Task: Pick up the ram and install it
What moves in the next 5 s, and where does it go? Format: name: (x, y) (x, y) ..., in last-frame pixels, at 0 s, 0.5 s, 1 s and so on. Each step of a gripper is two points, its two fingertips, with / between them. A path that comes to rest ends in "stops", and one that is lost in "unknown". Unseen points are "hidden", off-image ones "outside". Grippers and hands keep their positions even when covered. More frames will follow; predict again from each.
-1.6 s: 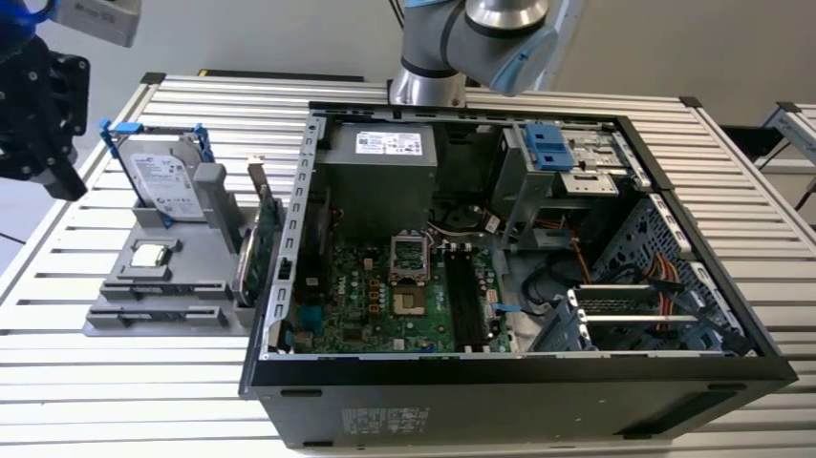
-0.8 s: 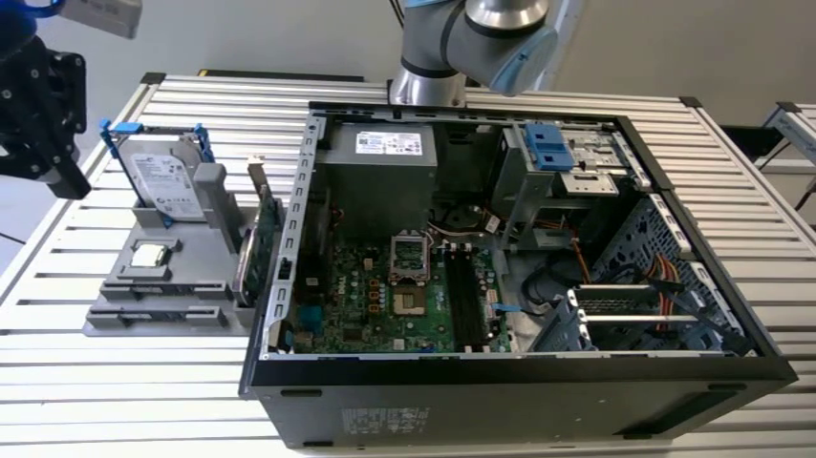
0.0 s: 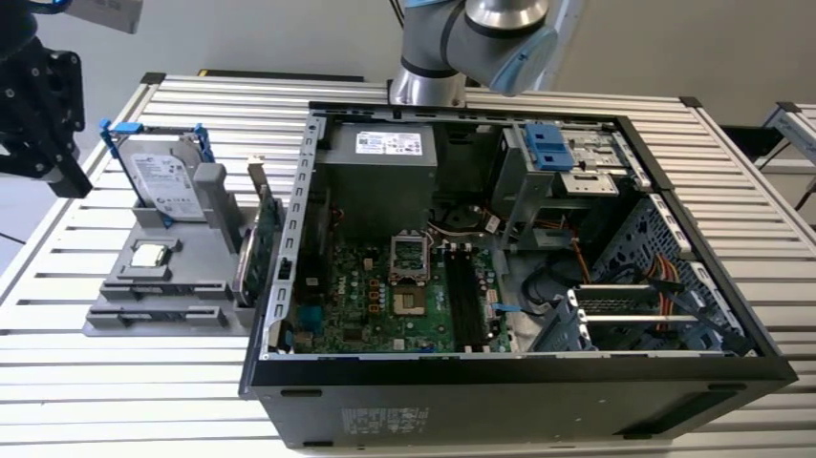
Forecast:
gripper: (76, 192)/(76, 192) (76, 193)/(76, 193) (76, 193)/(76, 193) (76, 193)/(76, 193) (76, 193)/(76, 193) (90, 146)/(41, 221) (90, 146)/(41, 221) (90, 146)/(41, 221) (91, 148)/(43, 223) (94, 153)/(47, 228) (97, 157)/(51, 232)

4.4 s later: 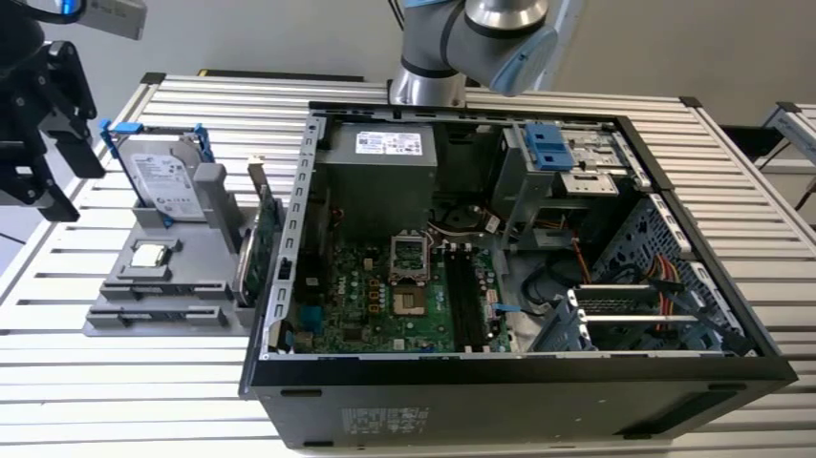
gripper: (94, 152)/(47, 227) (97, 156)/(50, 231) (99, 159)/(53, 234) (100, 162)/(55, 236) (102, 164)/(57, 238) (103, 165)/(59, 239) (104, 167)/(61, 242) (105, 169)/(62, 243) (107, 171)/(64, 245) stops

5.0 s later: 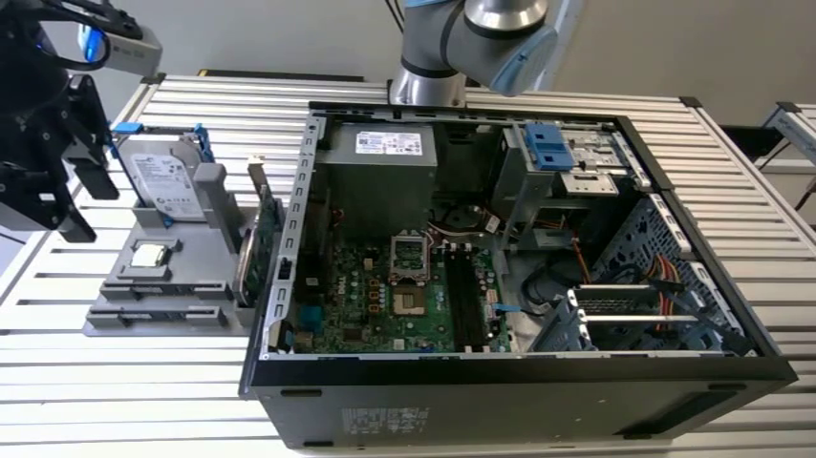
gripper: (109, 175)/(67, 249) (111, 178)/(70, 252) (112, 180)/(71, 254) (113, 184)/(72, 257) (115, 187)/(74, 260) (116, 190)/(77, 262) (118, 192)/(79, 265) (119, 194)/(81, 267) (121, 197)/(82, 269) stops

